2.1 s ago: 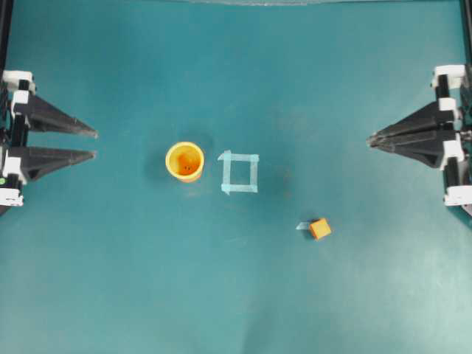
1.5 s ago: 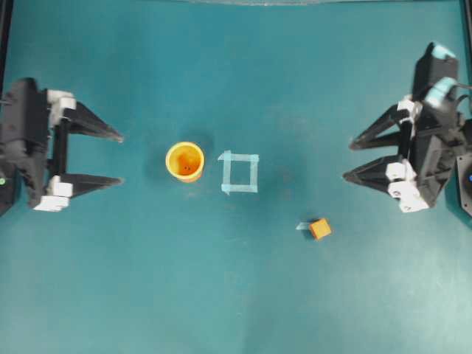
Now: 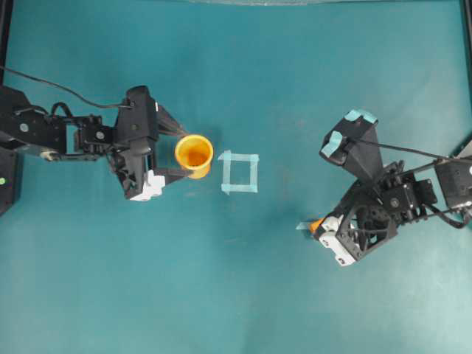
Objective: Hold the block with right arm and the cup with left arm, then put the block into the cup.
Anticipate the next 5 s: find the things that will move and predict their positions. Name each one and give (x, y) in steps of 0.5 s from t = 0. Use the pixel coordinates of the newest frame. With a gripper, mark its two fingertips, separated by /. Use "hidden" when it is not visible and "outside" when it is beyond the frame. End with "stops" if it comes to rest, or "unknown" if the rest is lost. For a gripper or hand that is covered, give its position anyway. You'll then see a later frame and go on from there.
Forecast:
orange cup: (194, 156) (205, 167) (217, 178) (228, 185) (240, 188) stops
small orange block: (320, 229) (320, 229) (320, 229) (320, 229) (321, 229) (302, 212) (277, 191) (252, 170) (241, 169) stops
robot's left gripper: (189, 130)/(194, 177) (212, 152)/(213, 199) (217, 162)/(218, 200) (245, 175)/(243, 216) (254, 175)/(251, 217) stops
robot's right gripper: (311, 245)/(339, 212) (311, 245)/(338, 212) (312, 245)/(340, 211) (311, 242)/(345, 216) (301, 239)/(338, 216) (304, 232)/(331, 215) (242, 206)/(264, 181) (231, 179)/(254, 154) (219, 189)/(244, 157) (217, 192)/(246, 155) (217, 192)/(246, 155)

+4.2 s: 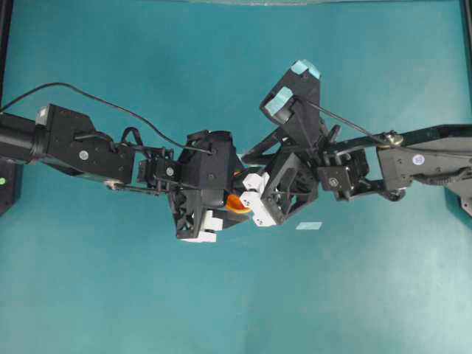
small orange block: (238, 170) (238, 170) (238, 181) (239, 196) stops
robot's right gripper: (216, 193)/(246, 155) (217, 192)/(246, 155) (217, 192)/(246, 155) (234, 197)/(254, 147) (260, 204)/(276, 150) stops

